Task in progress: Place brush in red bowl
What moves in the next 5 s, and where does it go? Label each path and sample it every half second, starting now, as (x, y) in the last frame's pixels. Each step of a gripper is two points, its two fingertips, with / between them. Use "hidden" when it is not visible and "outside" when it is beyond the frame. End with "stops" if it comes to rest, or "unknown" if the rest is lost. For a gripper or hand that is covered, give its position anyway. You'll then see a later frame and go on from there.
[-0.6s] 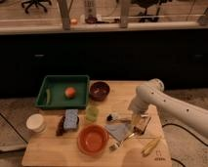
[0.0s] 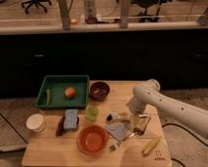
white dish brush with black bristles: (126, 118) (123, 119) (121, 120) (118, 121) (115, 122) (113, 123) (110, 124) (107, 125) (105, 126) (103, 127) (102, 129)
robot's right gripper: (132, 127)/(127, 108) (129, 122)/(127, 115) (129, 117)/(129, 116) (129, 111)/(129, 110) (127, 110)/(126, 109) (123, 114)/(123, 113) (120, 117)/(119, 116) (113, 121)/(112, 120) (107, 125)/(106, 124) (106, 128)/(105, 127) (105, 130)/(104, 128)

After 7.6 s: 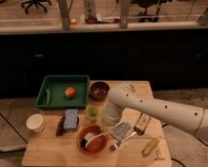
white dish brush with black bristles: (100, 135) (112, 135) stops
red bowl: (93, 140) (98, 137) stops
robot's right gripper: (108, 140)/(98, 125) (110, 143)/(98, 122) (111, 142)/(99, 122) stops

